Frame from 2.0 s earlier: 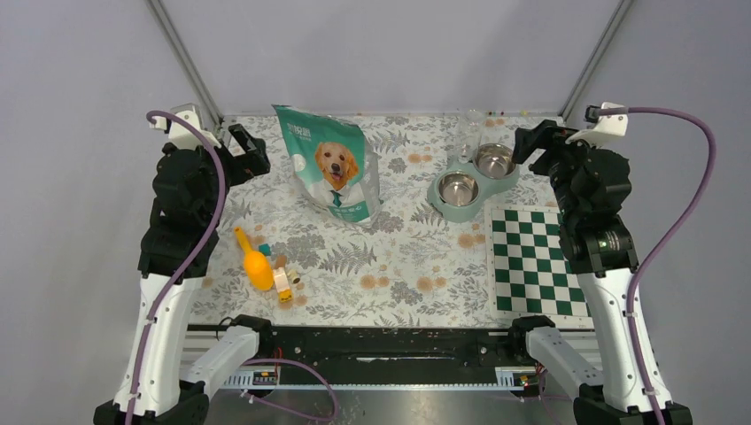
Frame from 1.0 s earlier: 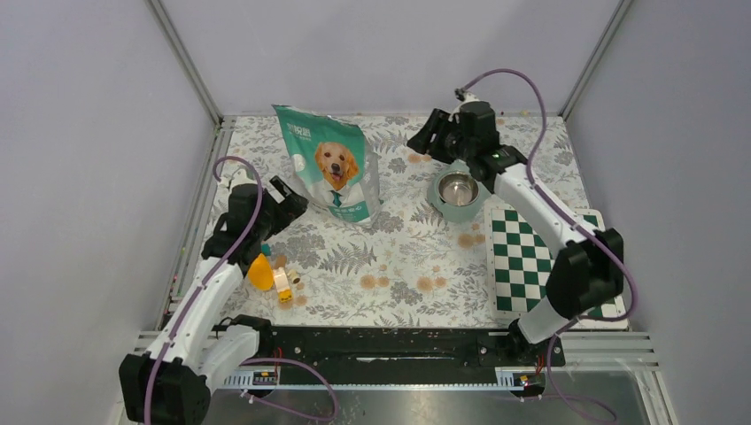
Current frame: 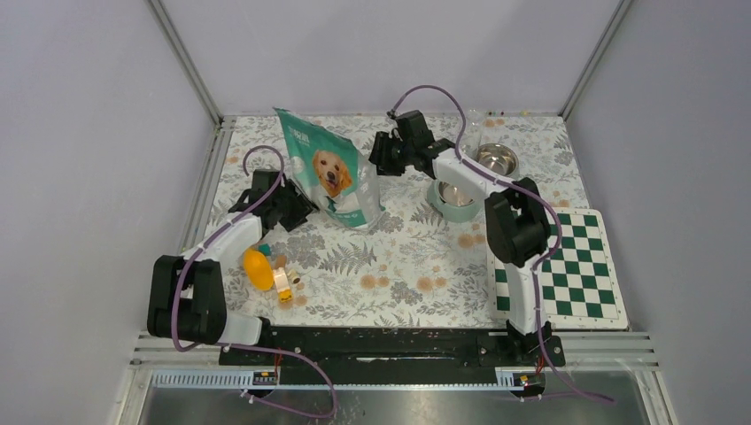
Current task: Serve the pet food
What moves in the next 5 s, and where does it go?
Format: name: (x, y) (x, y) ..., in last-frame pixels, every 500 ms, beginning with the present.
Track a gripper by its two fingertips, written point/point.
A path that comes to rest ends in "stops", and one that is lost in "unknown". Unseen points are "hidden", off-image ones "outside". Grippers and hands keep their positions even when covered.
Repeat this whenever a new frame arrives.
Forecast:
teal dog food bag: (334, 171) (339, 174) (339, 174) (339, 174) (339, 174) (340, 172) (348, 174) (354, 182) (354, 189) stops
robot's left gripper: (308, 220)/(318, 210) (308, 218)/(320, 209) (291, 181)/(307, 171) (282, 173)/(299, 163) (280, 167)/(297, 157) (280, 169)/(297, 159) (289, 178)/(304, 169) (302, 192)/(313, 184) (309, 197)/(319, 189) (312, 204)/(319, 198) (320, 209)/(323, 207)
robot's right gripper: (363, 172)/(373, 173) (369, 180)/(381, 182) (374, 138)/(404, 133) (324, 134)/(353, 124) (316, 134)/(340, 124) (326, 124)/(326, 124) (339, 125)/(339, 125) (345, 135)/(345, 135) (333, 105)/(367, 94) (413, 118)/(429, 117) (382, 198)/(389, 198)

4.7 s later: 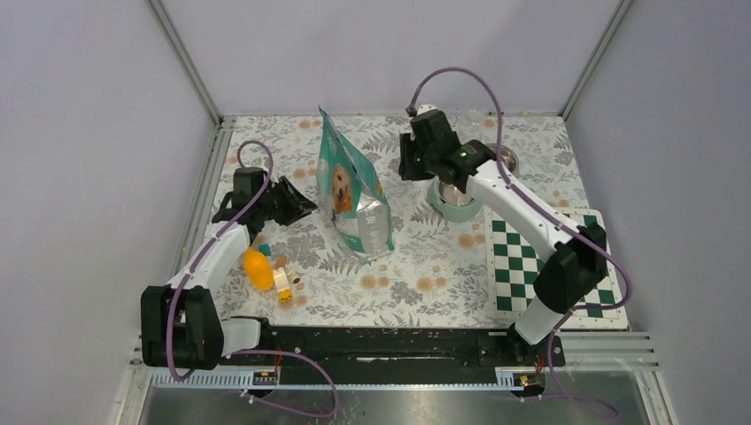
robot's left gripper: (311, 211)/(316, 207) (326, 209)/(327, 208) (320, 204)/(322, 203) (307, 152)/(313, 149) (309, 147)/(316, 143) stops
robot's right gripper: (400, 171)/(409, 170) (377, 201)/(382, 202) (374, 189)/(385, 191) (353, 139)/(375, 138) (342, 155)/(347, 155) (342, 152)/(353, 152) (346, 147)/(352, 148) (346, 153)/(348, 153) (342, 154)/(353, 155) (344, 146)/(352, 147) (345, 153)/(351, 154)

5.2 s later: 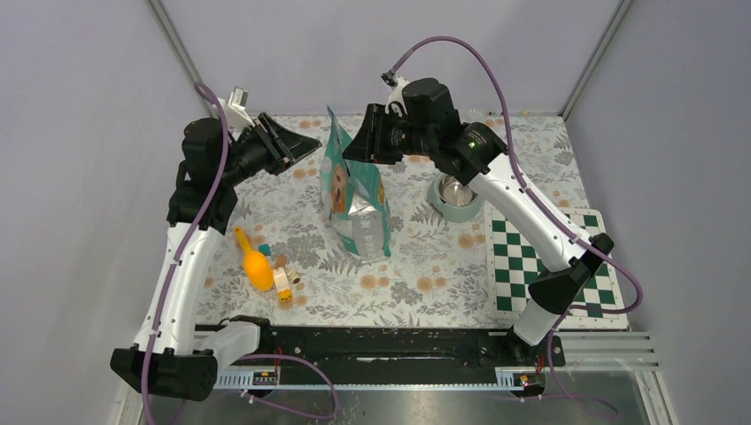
robot's left gripper: (315, 147)/(320, 142) (316, 148)/(321, 143) (326, 156)/(332, 151) (330, 155)/(336, 150) (333, 156)/(339, 150) (339, 161)/(345, 155) (342, 159)/(342, 159) (337, 161)/(337, 161) (308, 151)/(309, 151) (324, 148)/(334, 143) (330, 145)/(340, 140)
robot's right gripper: (343, 155)/(352, 156) (346, 159)/(347, 159) (345, 161)/(345, 161) (345, 168)/(351, 168) (344, 165)/(345, 165) (344, 165)/(344, 165) (350, 162)/(350, 162) (358, 159)/(358, 159) (387, 147)/(387, 147) (358, 133)/(371, 130) (351, 144)/(360, 142)

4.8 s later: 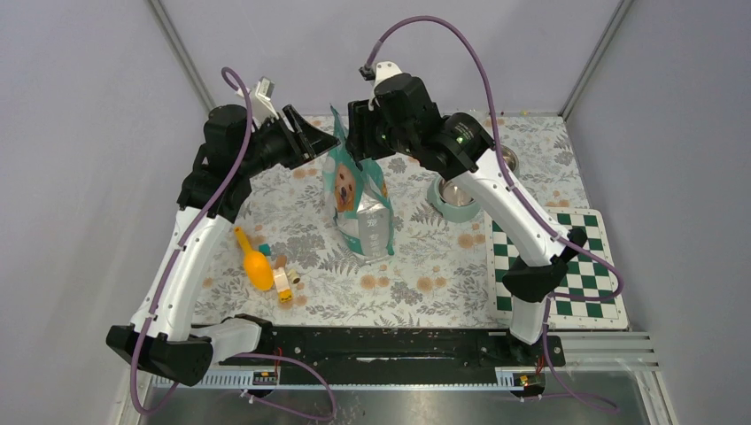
teal dog food bag: (358, 193) (358, 193) (358, 193) (358, 191) (358, 189) (358, 188) (358, 187) (350, 174) (360, 175) (368, 178) (368, 177)
robot's left gripper: (328, 145)/(338, 140) (332, 146)/(342, 140) (336, 147)/(346, 142) (345, 145)/(346, 145) (324, 148)/(325, 148) (318, 144)/(332, 138) (333, 137)/(334, 137) (312, 132)/(313, 131) (311, 137)/(320, 136) (269, 139)/(296, 133) (240, 242)/(275, 225)
robot's right gripper: (347, 146)/(366, 141) (348, 148)/(357, 146) (349, 150)/(353, 149) (352, 149)/(352, 149) (369, 141)/(369, 141) (363, 137)/(374, 132) (356, 136)/(356, 136) (373, 118)/(373, 118) (376, 124)/(377, 124) (369, 105)/(398, 93) (411, 142)/(439, 135)

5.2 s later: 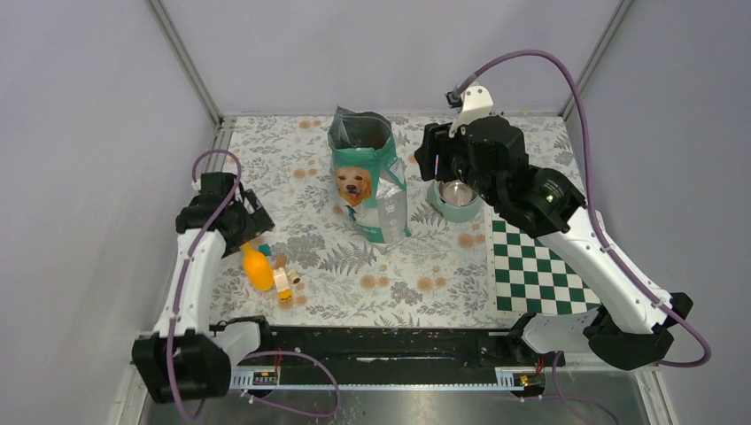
orange plastic scoop: (255, 263) (255, 263) (257, 254) (264, 225) (289, 190) (308, 180) (324, 171) (353, 168) (356, 171) (355, 172) (357, 164)
small teal cube: (264, 250) (264, 250) (270, 244) (287, 227) stops
white and orange toy block: (282, 284) (282, 284) (290, 283) (311, 279) stops
small brown block: (280, 262) (280, 262) (289, 257) (316, 241) stops
cream chess piece: (293, 277) (293, 277) (320, 278) (400, 279) stops
robot's left gripper: (239, 248)/(268, 230) (234, 253)/(251, 236) (246, 244)/(250, 241) (235, 200)/(240, 194) (275, 152)/(280, 147) (284, 145)/(288, 140) (282, 148)/(298, 132) (310, 136)/(316, 132) (318, 146)/(318, 143) stops
robot's right gripper: (416, 152)/(440, 146) (440, 143)/(462, 141) (446, 141)/(468, 139) (416, 153)/(442, 147) (343, 194)/(365, 175) (303, 204)/(321, 187) (324, 172)/(325, 171) (361, 164)/(363, 162) stops

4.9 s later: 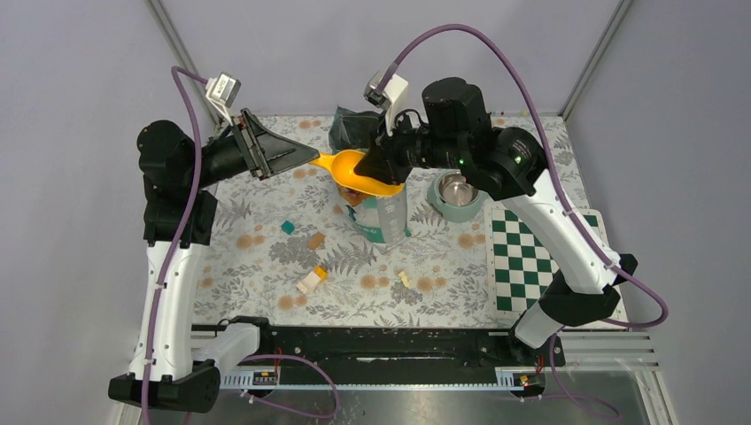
orange plastic scoop: (354, 171) (366, 144) (355, 113) (334, 126) (321, 136) (322, 138) (336, 155) (357, 170) (372, 151) (377, 152) (373, 164)
robot's left gripper: (318, 151)/(319, 149) (301, 144)/(312, 136) (318, 155)/(329, 152) (332, 141)/(343, 136) (325, 145)/(327, 144) (324, 144)/(326, 144) (337, 156)/(339, 158) (341, 158)/(355, 179) (356, 157)/(359, 161) (367, 157)/(367, 158) (356, 159)/(357, 161)
robot's right gripper: (357, 168)/(358, 166) (378, 155)/(380, 154) (364, 124)/(366, 124) (345, 139)/(348, 138) (333, 148)/(341, 145) (328, 150)/(362, 133) (322, 132)/(352, 119) (338, 135)/(345, 133) (376, 102)/(383, 103) (375, 102)/(385, 105) (394, 129)/(414, 124)

